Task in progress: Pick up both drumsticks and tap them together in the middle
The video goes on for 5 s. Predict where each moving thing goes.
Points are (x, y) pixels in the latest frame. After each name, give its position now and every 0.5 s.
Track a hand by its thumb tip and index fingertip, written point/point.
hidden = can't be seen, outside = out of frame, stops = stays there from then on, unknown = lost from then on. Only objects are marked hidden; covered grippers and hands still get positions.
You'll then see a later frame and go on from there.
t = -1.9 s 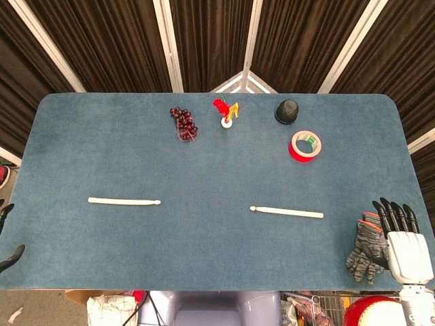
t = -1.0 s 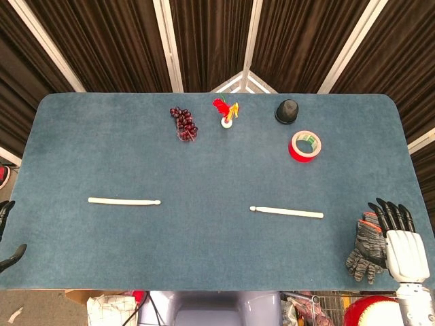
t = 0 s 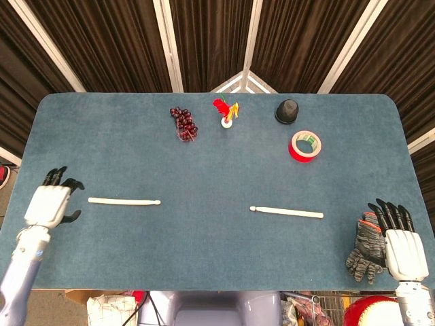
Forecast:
wooden drumstick: (124, 202) (124, 202) (124, 202) (124, 202) (124, 203) (125, 202) (126, 203) (125, 199) (124, 198) (119, 192) (98, 182)
left robot hand: (80, 211)/(84, 188) (97, 203)/(101, 185) (105, 208)/(108, 192) (111, 208)/(115, 195) (112, 207)/(116, 198) (111, 207)/(114, 198) (112, 207)/(116, 199) (111, 206)/(114, 198) (109, 204)/(113, 197) (105, 198)/(107, 190) (88, 189)/(87, 181)
right robot hand: (358, 245)/(368, 204) (358, 244)/(368, 204) (358, 244)/(369, 203) (358, 244)/(368, 204) (357, 244)/(367, 203) (357, 244)/(367, 202) (358, 244)/(368, 202) (358, 244)/(368, 202) (358, 244)/(368, 202) (358, 243)/(368, 202) (345, 243)/(350, 207)

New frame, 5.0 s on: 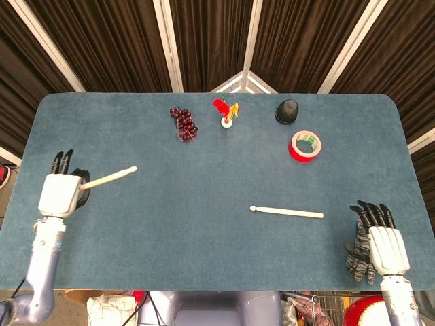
wooden drumstick: (98, 182) (93, 177) (103, 168) (103, 165) (98, 164) (95, 165) stops
left robot hand: (88, 189)/(87, 181) (88, 183)/(86, 175) (99, 174)/(97, 166) (98, 171)/(96, 163) (92, 170)/(90, 162) (90, 170)/(88, 162) stops
right robot hand: (345, 243)/(350, 207) (326, 236)/(329, 206) (303, 225)/(305, 202) (296, 220)/(298, 205) (295, 219)/(296, 206) (294, 218)/(295, 207) stops

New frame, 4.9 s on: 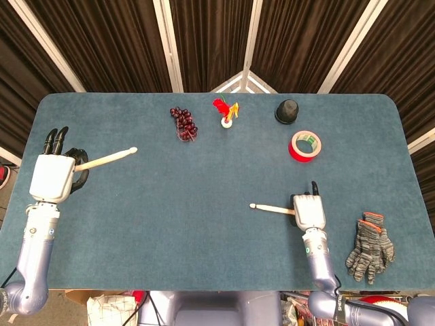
right robot hand: (292, 216)/(292, 208) (292, 217)/(293, 209) (293, 217)/(294, 209) (292, 213)/(293, 204) (293, 212)/(293, 204) (294, 215)/(294, 195) (294, 215)/(295, 197) (293, 214)/(294, 202) stops

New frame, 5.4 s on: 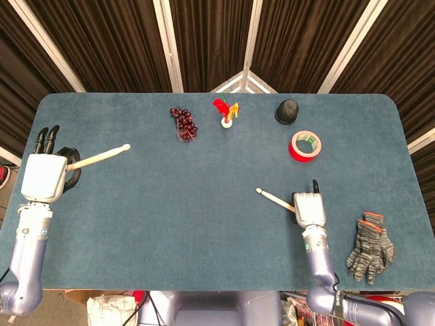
wooden drumstick: (86, 162) (85, 162) (87, 164) (97, 167) (129, 168) (144, 164) (152, 167) (169, 172) (181, 169) (186, 167) (191, 170)
wooden drumstick: (288, 206) (285, 205) (284, 198) (290, 182) (300, 159) (279, 157) (245, 166) (231, 168) (229, 165) (227, 167) (224, 169)
left robot hand: (80, 168)/(78, 161) (79, 168)/(77, 161) (82, 169)/(80, 162) (94, 172)/(92, 164) (126, 172)/(125, 165) (141, 168)/(141, 161) (149, 171)/(149, 164) (166, 175)/(166, 168) (178, 174)/(177, 166) (186, 172)/(185, 164) (192, 173)/(192, 166)
right robot hand: (293, 213)/(294, 204) (290, 212)/(290, 203) (289, 205)/(290, 197) (293, 190)/(296, 181) (303, 169)/(307, 159) (282, 166)/(286, 156) (250, 174)/(253, 164) (237, 176)/(240, 166) (235, 174)/(237, 164) (233, 176)/(235, 167) (230, 177)/(233, 168)

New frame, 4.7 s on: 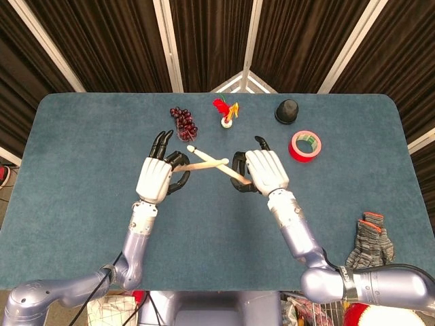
wooden drumstick: (187, 167) (193, 171) (194, 171) (175, 165) (123, 172) (95, 182) (97, 192) (112, 196) (122, 196) (133, 197) (139, 196)
wooden drumstick: (226, 170) (223, 168) (223, 168) (249, 163) (275, 173) (288, 194) (290, 208) (291, 208) (298, 206) (305, 205) (307, 205)
left robot hand: (188, 171)/(188, 164) (195, 175)/(194, 168) (196, 175)/(196, 168) (178, 169)/(177, 162) (119, 176)/(119, 168) (88, 187)/(89, 179) (88, 196)/(90, 188) (100, 199)/(104, 191) (110, 200)/(114, 192) (120, 200)/(125, 192) (125, 201)/(132, 186)
right robot hand: (232, 178)/(235, 169) (229, 177)/(232, 168) (228, 177)/(231, 167) (252, 171)/(256, 162) (280, 180)/(282, 171) (293, 200)/(294, 191) (296, 214)/(296, 204) (297, 215)/(296, 205) (304, 212)/(303, 202) (312, 211)/(309, 200) (315, 214)/(310, 194)

